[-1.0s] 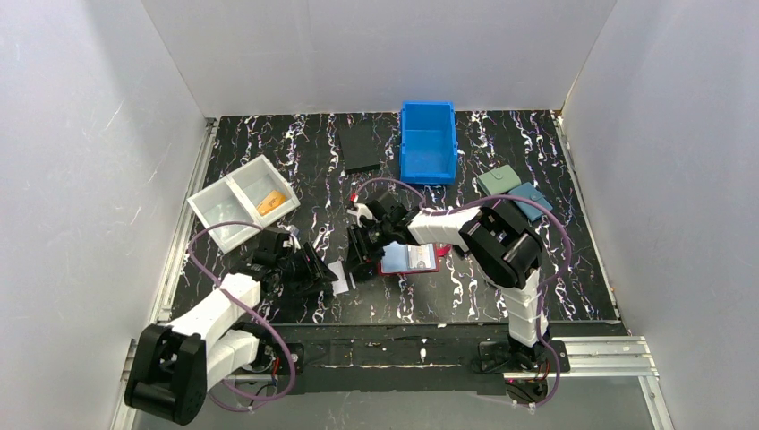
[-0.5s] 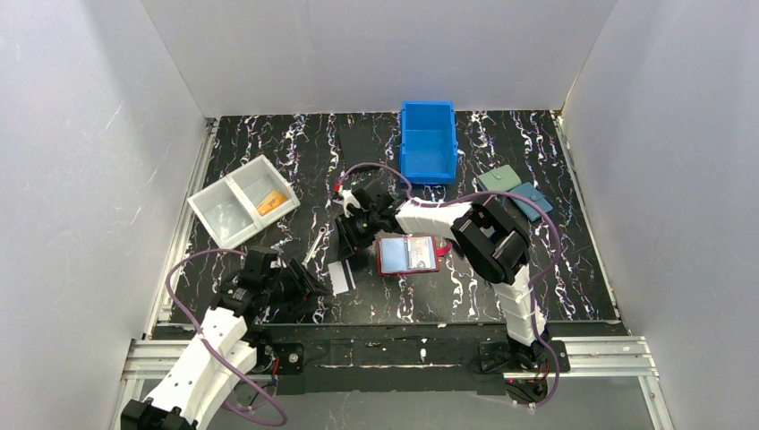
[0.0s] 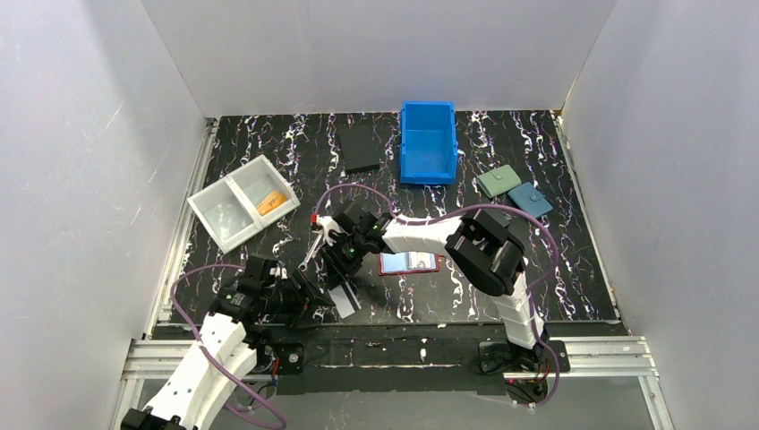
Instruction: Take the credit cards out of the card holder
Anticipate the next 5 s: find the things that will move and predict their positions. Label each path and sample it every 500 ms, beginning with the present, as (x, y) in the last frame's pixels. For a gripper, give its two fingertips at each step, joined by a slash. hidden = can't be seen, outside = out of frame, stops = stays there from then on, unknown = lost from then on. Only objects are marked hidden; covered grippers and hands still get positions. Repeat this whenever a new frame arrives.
robot's left gripper: (321, 322)/(333, 304) (328, 326)/(339, 308) (331, 323)/(343, 305) (331, 318)/(343, 302) (329, 291)/(340, 284) (330, 284)/(339, 280) (330, 279)/(339, 275) (332, 282)/(341, 278) (333, 282)/(342, 277) (334, 283)/(342, 278) (332, 271)/(341, 266)
robot's right gripper: (331, 287)/(335, 282) (336, 291)/(340, 286) (337, 293)/(340, 289) (347, 281)/(352, 275) (368, 324)/(354, 302) (362, 320)/(349, 297) (351, 339)/(343, 316) (349, 334)/(344, 314) (346, 325)/(346, 321) (345, 328)/(345, 328) (352, 294)/(352, 294)

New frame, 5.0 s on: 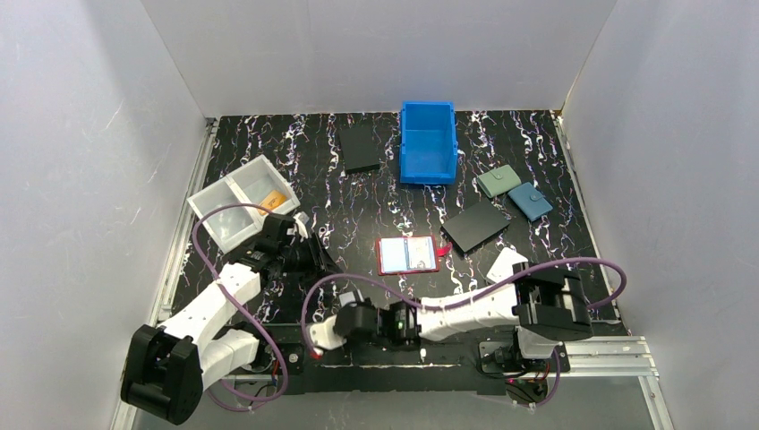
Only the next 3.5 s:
white card with black stripe: (352, 306) hidden hidden (376, 228) (369, 234) hidden hidden hidden
robot's left gripper: (333, 276)/(341, 271) (312, 248)/(329, 237) (324, 230)/(338, 225) (358, 224)/(367, 231) (369, 234)/(370, 235) (341, 228)/(341, 228) (235, 214)/(236, 215) (225, 209)/(226, 209)
robot's right gripper: (350, 310)/(350, 310) (361, 268)/(361, 268) (377, 214)/(377, 214) (376, 219)/(376, 219) (370, 221)/(370, 221) (385, 204)/(390, 191) (405, 237)/(408, 218) (407, 241)/(406, 220)

